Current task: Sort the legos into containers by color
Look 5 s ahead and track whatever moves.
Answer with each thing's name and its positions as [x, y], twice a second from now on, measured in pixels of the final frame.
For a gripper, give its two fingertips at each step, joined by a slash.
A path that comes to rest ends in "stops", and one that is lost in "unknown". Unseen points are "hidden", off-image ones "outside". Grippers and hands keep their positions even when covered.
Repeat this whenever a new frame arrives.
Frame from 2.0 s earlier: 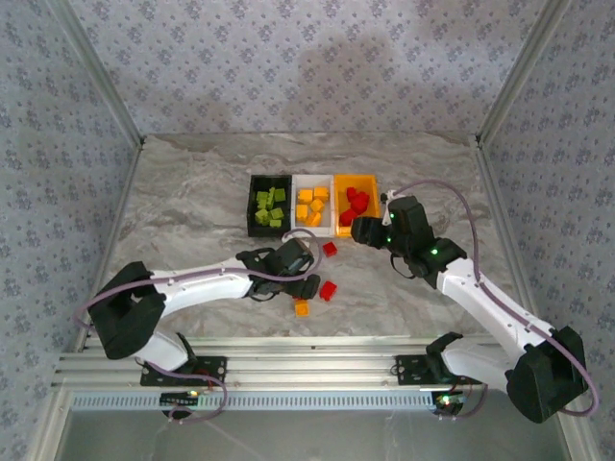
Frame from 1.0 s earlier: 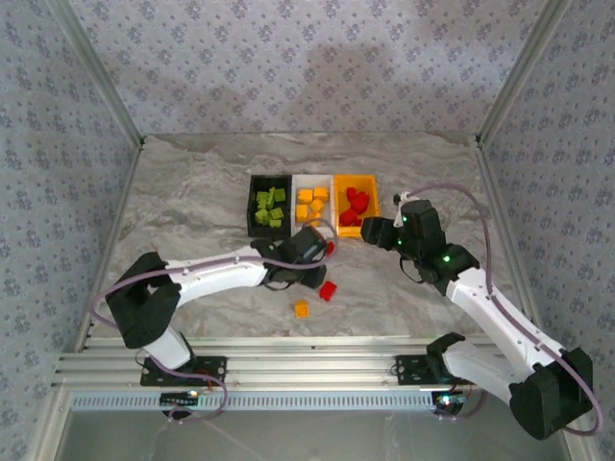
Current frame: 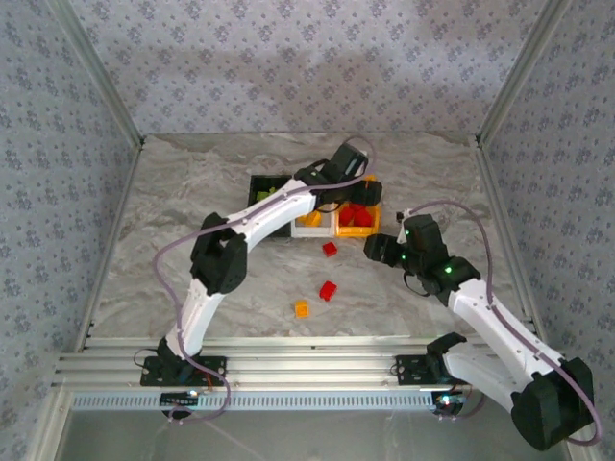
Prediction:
red lego brick: [328, 290] [328, 290] hidden hidden hidden [346, 201] stops
robot's left gripper: [348, 189]/[374, 193] [280, 228]/[313, 232] [249, 255]/[282, 255] [245, 260]/[279, 259] [242, 265]/[276, 264] [248, 274]/[281, 276] [280, 297]/[309, 308] [293, 304]/[310, 313] [296, 303]/[305, 309] [302, 225]/[312, 227] [308, 195]/[326, 197]
robot's right gripper: [368, 243]/[389, 247] [324, 283]/[346, 279] [322, 289]/[340, 286] [335, 279]/[349, 277] [346, 203]/[360, 204] [343, 187]/[365, 190] [351, 213]/[373, 215] [356, 212]/[379, 215] [358, 216]/[381, 220] [363, 226]/[385, 230] [362, 239]/[384, 242]

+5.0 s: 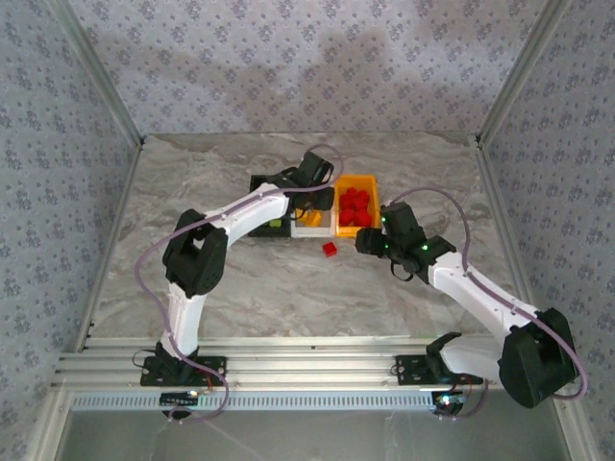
red lego brick: [330, 249] hidden hidden hidden hidden [355, 206] stops
robot's left gripper: [308, 195]/[326, 197] [298, 200]/[331, 204] [248, 258]/[281, 259] [229, 267]/[263, 264] [226, 266]/[260, 262] [221, 264]/[255, 260] [199, 224]/[237, 217] [153, 218]/[187, 208] [165, 223]/[198, 218] stops
robot's right gripper: [362, 239]/[384, 242] [340, 255]/[362, 253] [321, 252]/[341, 249] [324, 250]/[333, 248] [344, 192]/[354, 192] [343, 178]/[365, 180] [368, 203]/[402, 209] [391, 206]/[425, 216] [400, 208]/[435, 218] [415, 205]/[451, 211] [415, 224]/[448, 227]

